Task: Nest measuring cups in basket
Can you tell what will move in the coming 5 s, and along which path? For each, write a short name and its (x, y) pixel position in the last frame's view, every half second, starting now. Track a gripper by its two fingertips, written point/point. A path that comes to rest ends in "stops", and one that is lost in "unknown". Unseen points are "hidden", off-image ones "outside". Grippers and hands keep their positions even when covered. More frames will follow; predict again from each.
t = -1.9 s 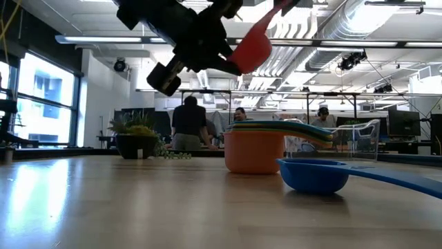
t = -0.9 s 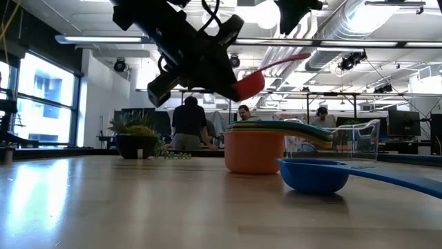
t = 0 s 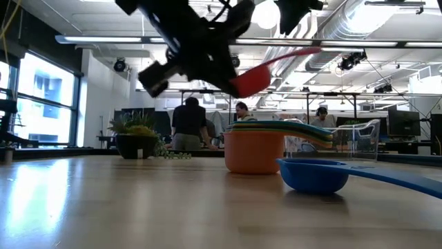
red measuring cup: (261, 75) (251, 85) (253, 87) (255, 89) (256, 89) (257, 88) (260, 86) (263, 83) (264, 82) (264, 81) (282, 58)
robot's left gripper: (242, 97)/(243, 96) (228, 103)/(229, 103) (227, 109)/(228, 109) (231, 109)/(232, 108) (234, 107)/(235, 107) (235, 107)/(236, 107) (239, 105)/(241, 103) (239, 105)/(241, 103) (242, 103)/(244, 101) (242, 102)/(244, 100) (261, 84)/(263, 82)
robot's right gripper: (282, 35)/(286, 36) (282, 35)/(286, 36) (281, 35)/(286, 36) (281, 35)/(286, 36) (282, 36)/(286, 37) (284, 46)/(288, 47) (283, 46)/(288, 47) (283, 46)/(288, 47) (284, 42)/(288, 44) outside outside

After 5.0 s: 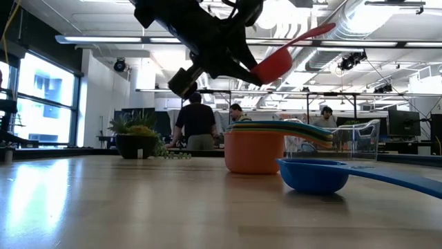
red measuring cup: (282, 58) (282, 59) (282, 59) (282, 60) (282, 64) (281, 69) (276, 79) (274, 78) (271, 75) (237, 89) (202, 103)
robot's left gripper: (261, 84)/(263, 82) (261, 84)/(263, 82) (261, 84)/(263, 82) (260, 86)/(262, 84) (261, 86)/(262, 84) (260, 88)/(260, 87) (256, 91)/(258, 90) (254, 94)/(256, 91) (252, 94)/(253, 93) (207, 113)/(208, 112) (183, 113)/(185, 112)
robot's right gripper: outside (322, 8)/(331, 14) (301, 28)/(308, 34) (282, 42)/(292, 52) (276, 58)/(286, 67) (278, 66)/(283, 70) (282, 72)/(283, 73) (281, 73)/(282, 74) (284, 46)/(286, 49) (285, 15)/(286, 17) (283, 15)/(285, 17)

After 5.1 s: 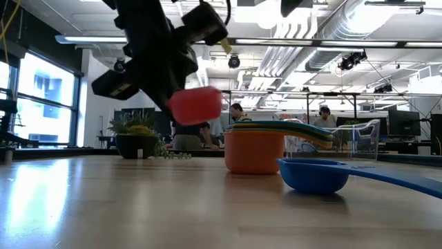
red measuring cup: (195, 106) (193, 132) (194, 162) (197, 174) (198, 174) (198, 174) (198, 174) (198, 174) (198, 174) (200, 174) (208, 175)
robot's left gripper: (180, 120)/(182, 120) (180, 146)/(182, 145) (175, 155)/(183, 151) (166, 151)/(180, 143) (149, 109)/(158, 100) (113, 43)/(117, 33) (86, 2)/outside (66, 0)/outside outside (68, 0)/outside (68, 0)/outside
robot's right gripper: (283, 16)/(284, 18) (283, 16)/(284, 18) (283, 16)/(284, 18) (284, 14)/(285, 16) outside outside outside/(247, 3) (218, 64)/(241, 72) (221, 144)/(245, 147) (213, 155)/(235, 156) (221, 169)/(228, 169)

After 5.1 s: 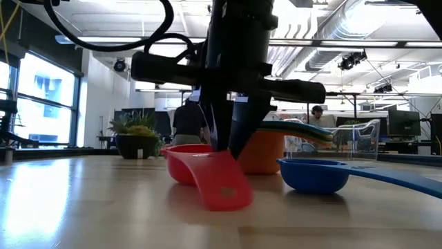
red measuring cup: (209, 175) (231, 115) (257, 51) (277, 47) (273, 67) (268, 79) (267, 90) (267, 100) (267, 111) (268, 119) (269, 126)
robot's left gripper: (68, 0)/outside (68, 0)/outside (68, 3)/outside (65, 13)/(68, 3) (65, 13)/(68, 3) (68, 14)/(72, 4) stops
robot's right gripper: (225, 169)/(226, 169) (234, 118)/(235, 118) (260, 68)/(260, 68) (269, 44)/(269, 44) (283, 81)/(283, 81) (261, 93)/(261, 93) (254, 113)/(254, 113) (255, 114)/(255, 114) (259, 124)/(259, 124) (257, 124)/(259, 125) (264, 118)/(268, 120)

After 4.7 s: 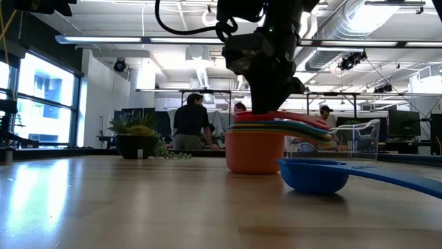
robot's right gripper: (257, 124)/(261, 126) (257, 108)/(262, 110) (293, 98)/(298, 101) (318, 98)/(326, 98) (326, 129)/(333, 128) (321, 128)/(328, 129) (318, 118)/(325, 120) (252, 79)/(262, 87) (268, 118)/(280, 122) (284, 123)/(294, 126) (277, 67)/(287, 74)

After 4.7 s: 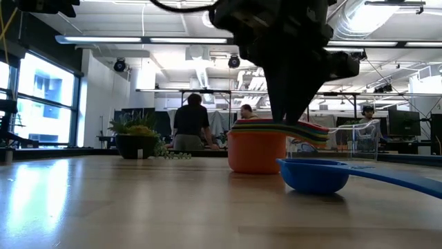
robot's right gripper: (280, 120)/(290, 123) (296, 46)/(304, 51) (356, 43)/(361, 45) (383, 64)/(393, 70) (332, 76)/(344, 88) (305, 62)/(319, 76) (318, 74)/(330, 82) (328, 137)/(340, 142) (327, 157)/(339, 160) (330, 173)/(343, 176) (341, 175)/(342, 175)

